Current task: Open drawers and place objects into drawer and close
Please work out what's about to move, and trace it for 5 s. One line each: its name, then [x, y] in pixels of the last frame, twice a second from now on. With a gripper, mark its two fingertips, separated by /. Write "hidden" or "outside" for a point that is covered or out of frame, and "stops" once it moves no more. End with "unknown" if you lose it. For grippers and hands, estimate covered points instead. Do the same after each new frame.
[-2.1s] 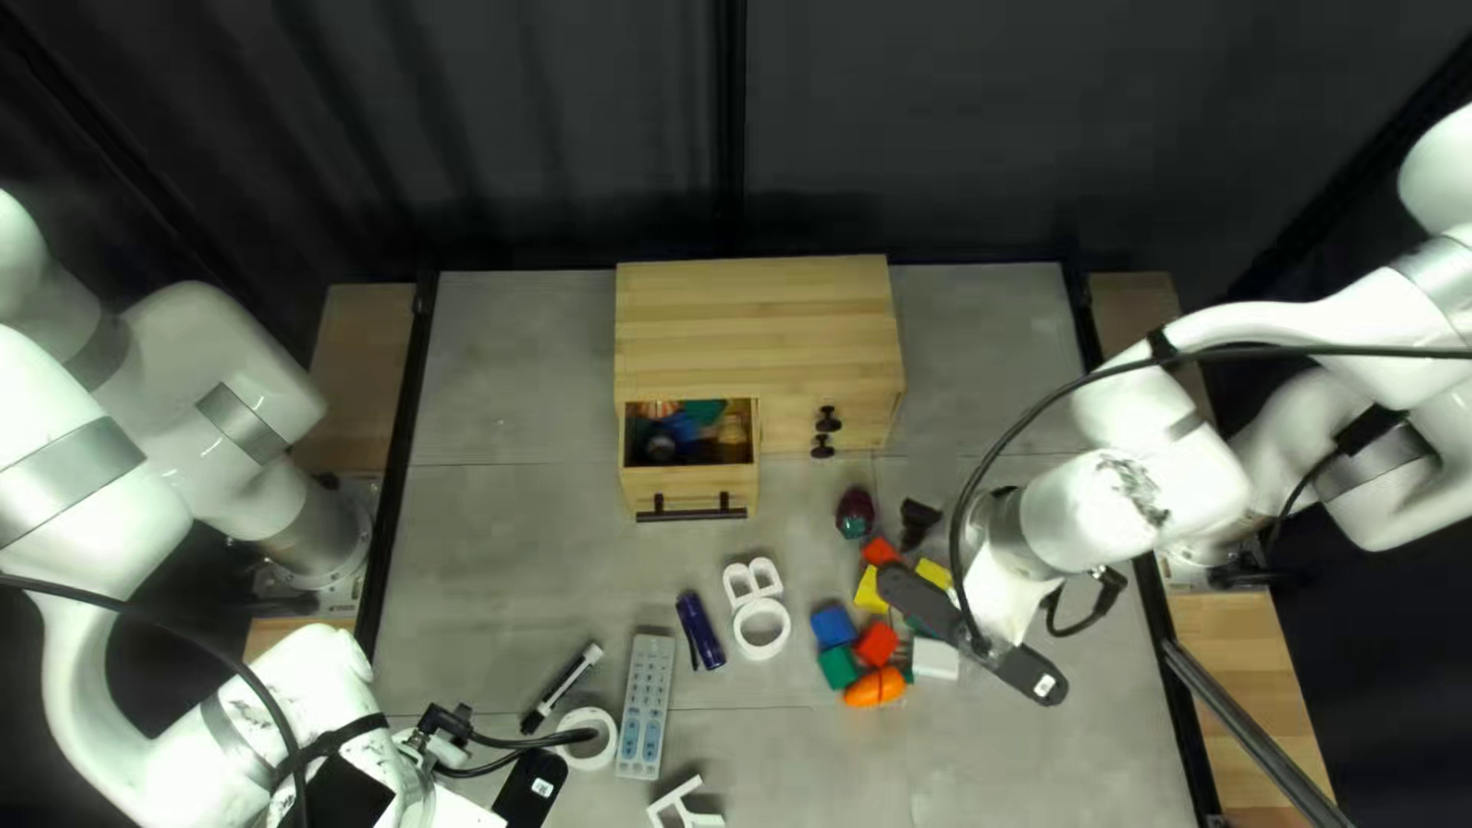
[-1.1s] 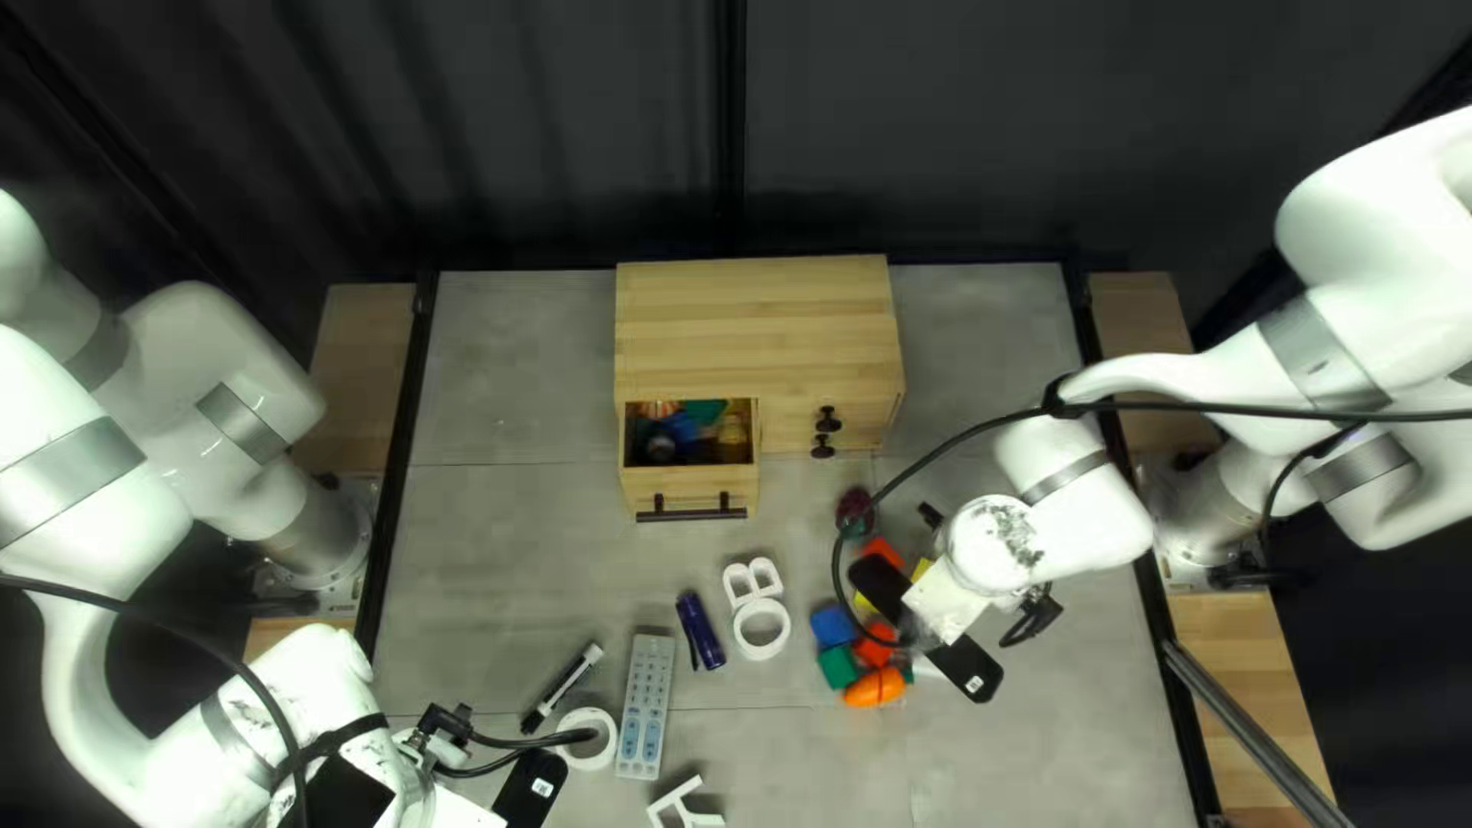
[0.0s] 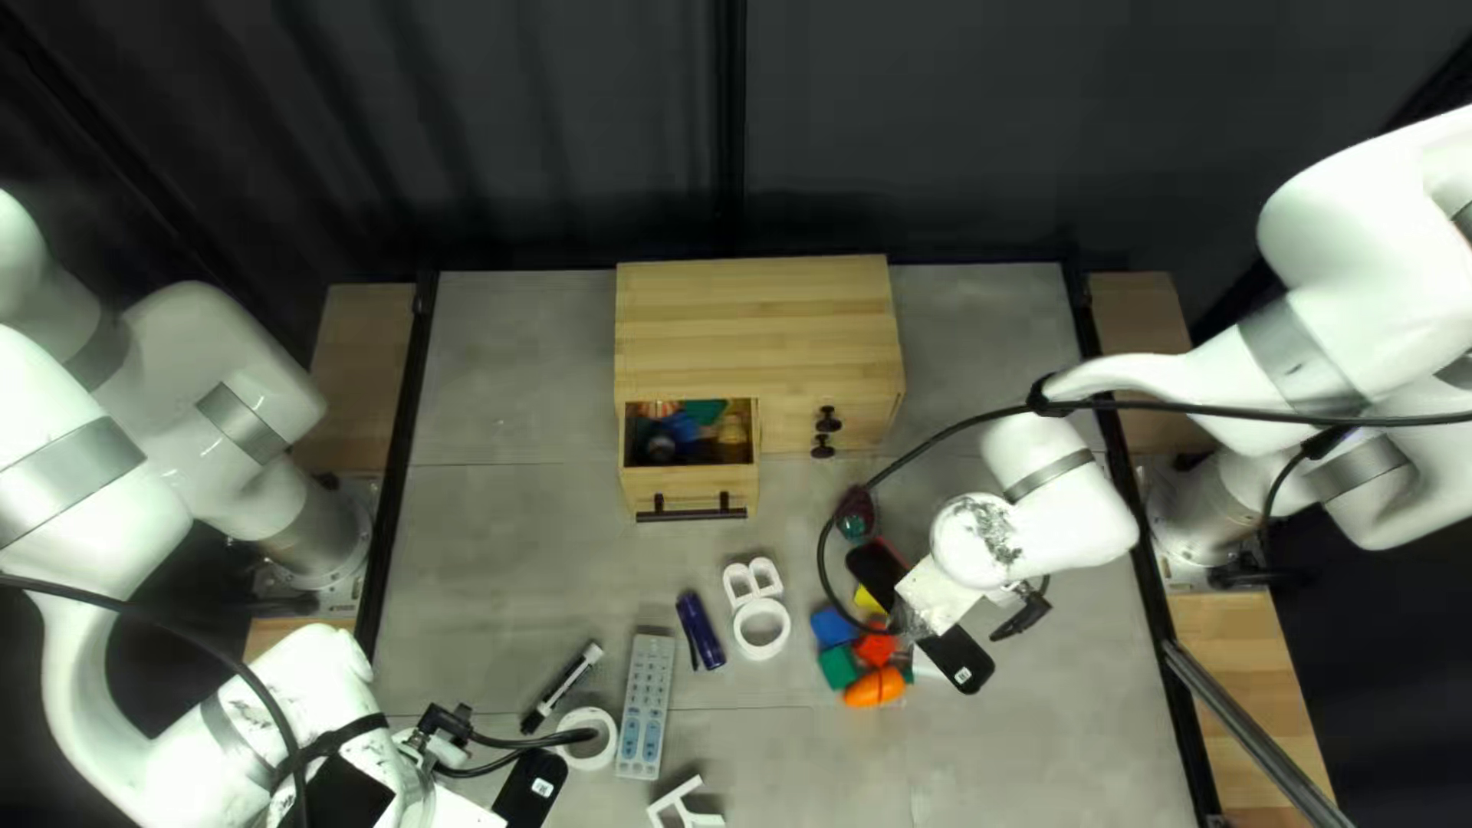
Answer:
right gripper: [934, 561]/[950, 582] [897, 521]/[909, 539] [847, 479]/[855, 495] [764, 438]/[772, 455] [746, 423]/[757, 447] [766, 453]/[788, 497] [787, 483]/[818, 547] [862, 578]/[926, 636] [917, 625]/[988, 676] [929, 574]/[984, 634] [925, 547]/[973, 612]

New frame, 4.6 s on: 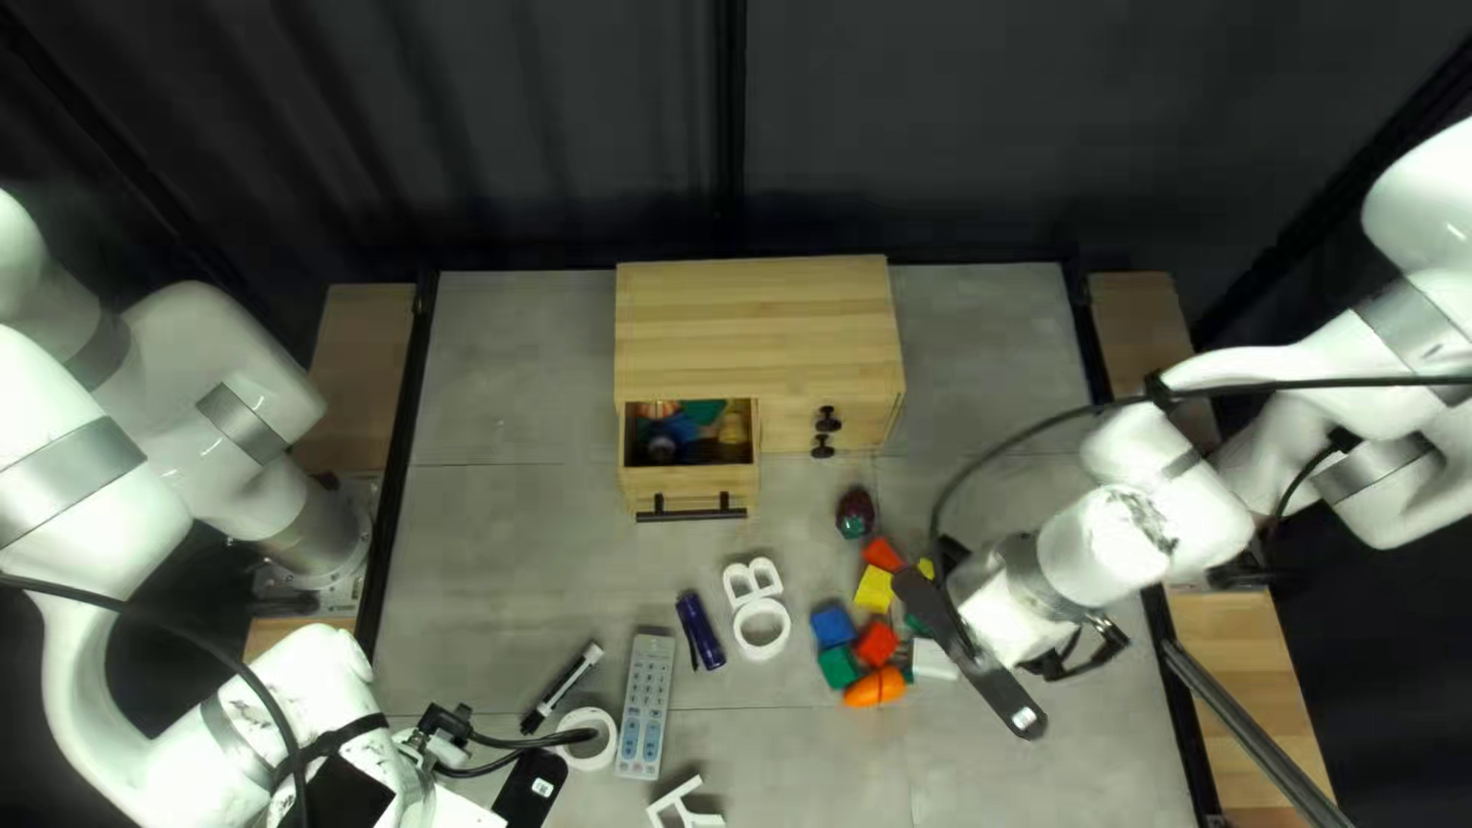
yellow block: [929, 580] hidden hidden hidden hidden hidden hidden hidden hidden hidden [688, 412]
right gripper: [929, 566]/[982, 628] [924, 545]/[972, 610] [917, 530]/[960, 598] [908, 539]/[951, 606] [911, 554]/[947, 605] [913, 546]/[937, 581] [902, 508]/[923, 544] [793, 447]/[811, 486] [723, 412]/[744, 466] [756, 444]/[788, 511] [829, 518]/[871, 588]

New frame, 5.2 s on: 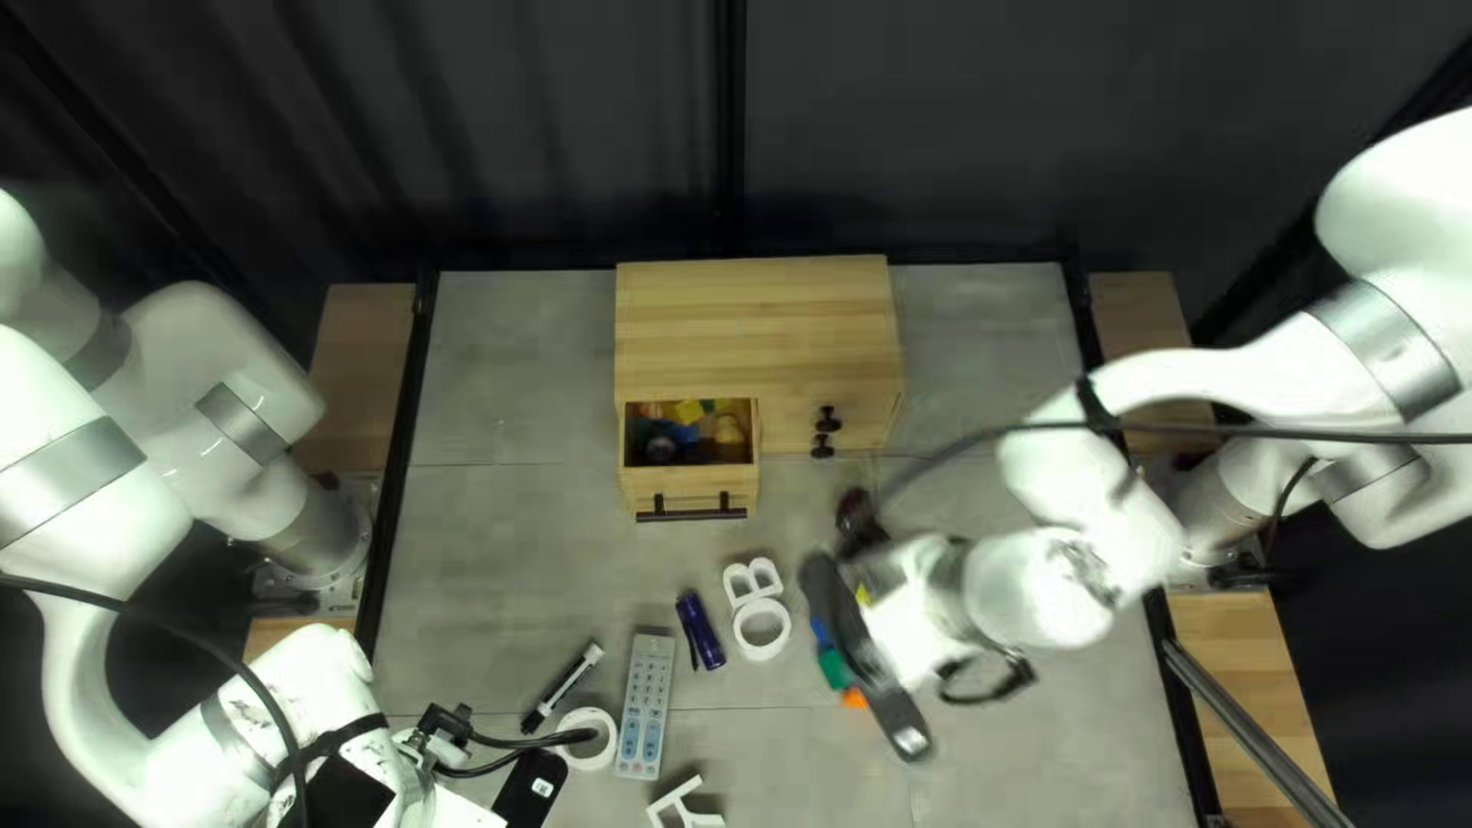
right gripper: [858, 547]/[904, 619] [853, 585]/[919, 639] [842, 566]/[906, 614] [855, 571]/[916, 620] [891, 605]/[956, 652] [934, 622]/[982, 683] [944, 605]/[961, 680] [939, 605]/[940, 685] [934, 618]/[929, 694] [932, 630]/[929, 687] [932, 639]/[930, 683]

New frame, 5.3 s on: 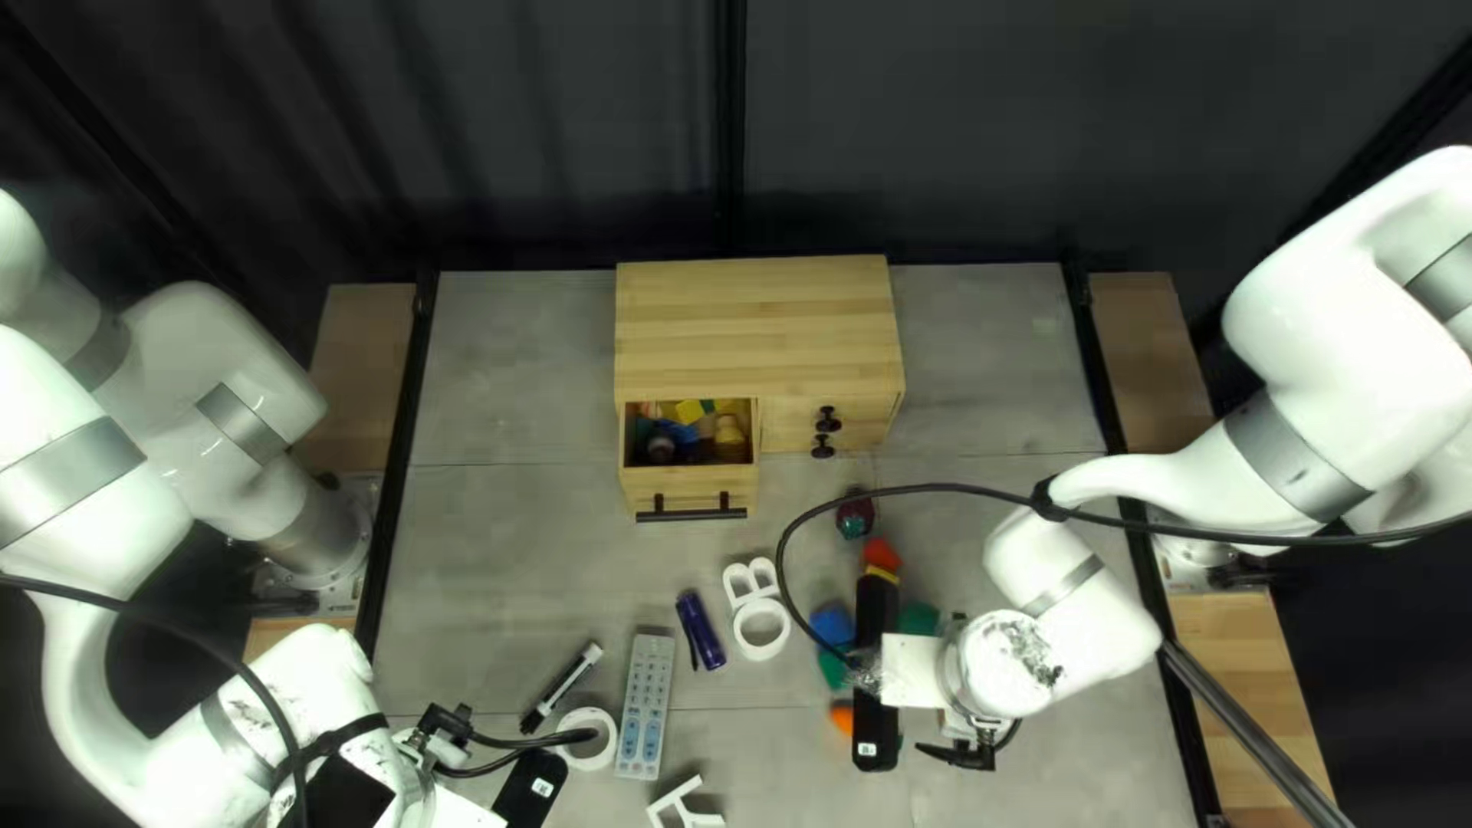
orange toy carrot: [862, 727] [850, 767] [844, 780] stops
right gripper: [934, 642]/[931, 683] [891, 587]/[891, 630] [770, 460]/[774, 504] [733, 406]/[738, 469] [798, 467]/[804, 554] [904, 567]/[904, 653] [945, 580]/[932, 662] [934, 578]/[915, 645] [929, 583]/[911, 632] [929, 580]/[915, 620] [929, 527]/[920, 568]

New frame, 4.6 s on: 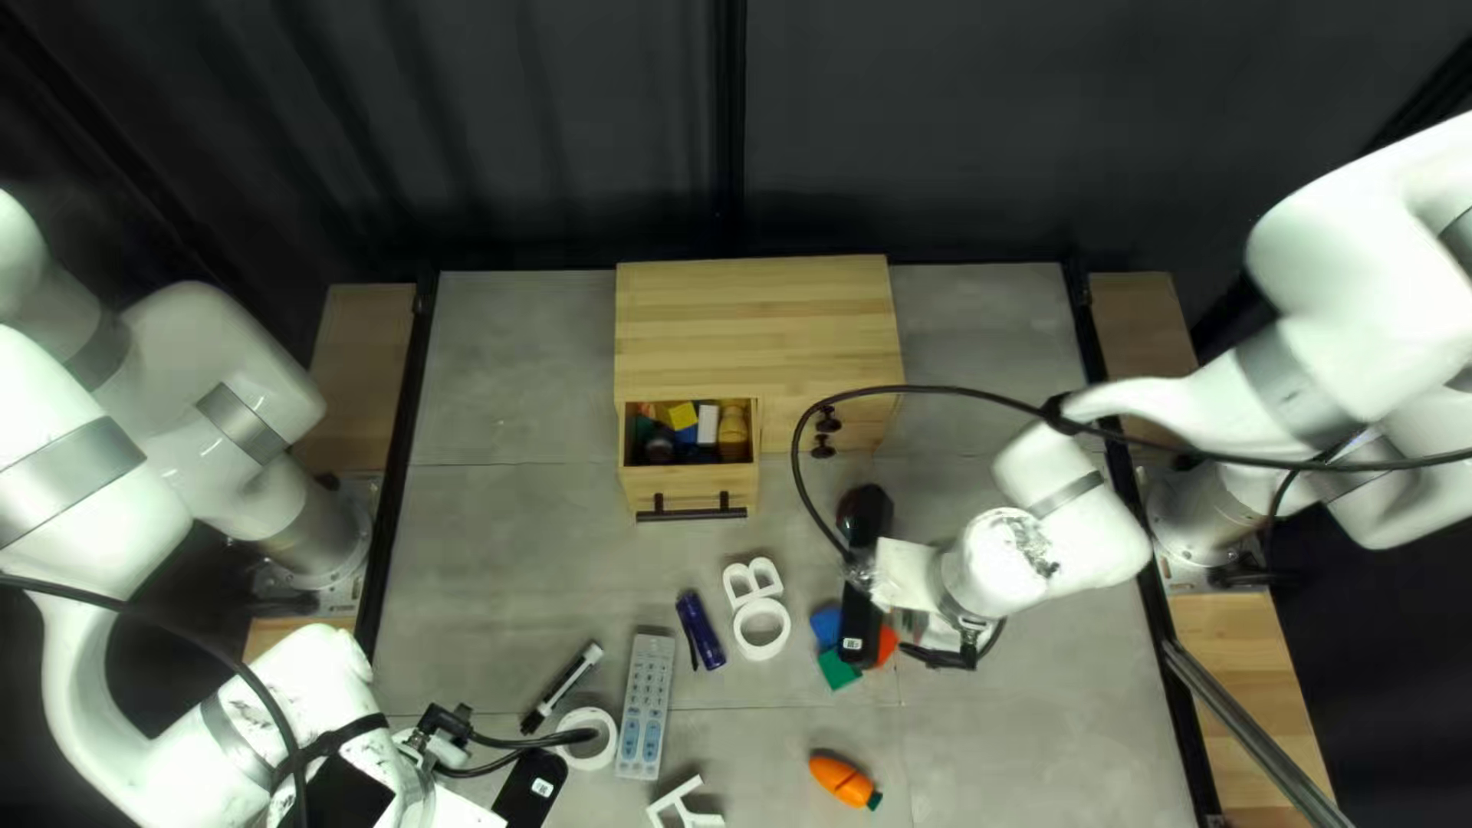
right gripper: [929, 580]/[915, 619] [923, 519]/[914, 560] [780, 437]/[778, 478] [743, 421]/[737, 475] [726, 415]/[720, 482] [798, 490]/[833, 561] [842, 544]/[900, 604] [869, 584]/[938, 627] [851, 573]/[919, 614] [855, 575]/[908, 609] [860, 577]/[896, 603]

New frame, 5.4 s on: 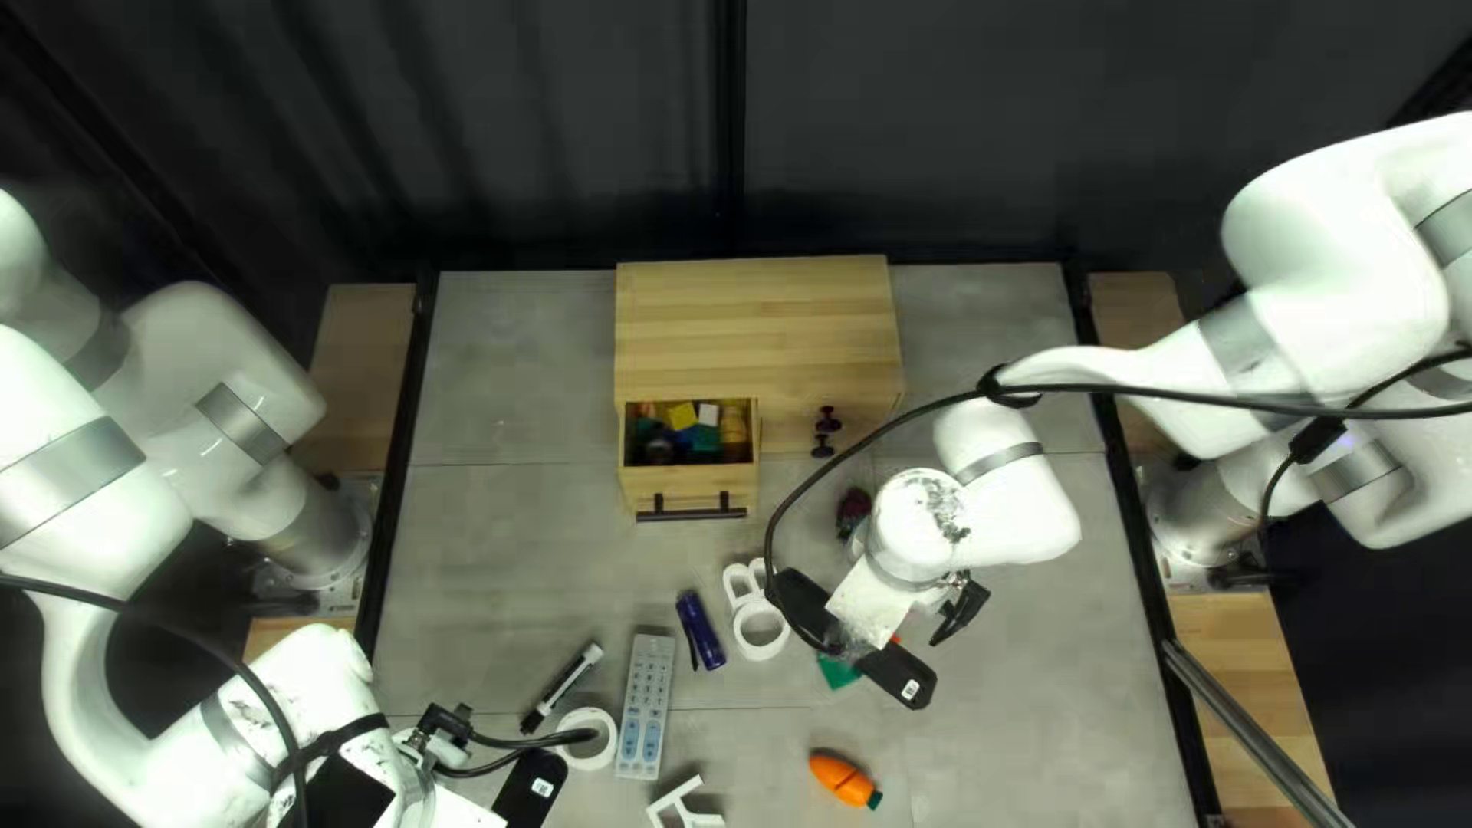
right gripper: [869, 559]/[904, 586] [852, 497]/[877, 533] [745, 446]/[761, 485] [724, 413]/[743, 477] [767, 433]/[791, 516] [902, 504]/[923, 586] [902, 508]/[894, 583] [902, 512]/[864, 580] [905, 528]/[859, 584] [899, 536]/[868, 570] [911, 517]/[879, 550]

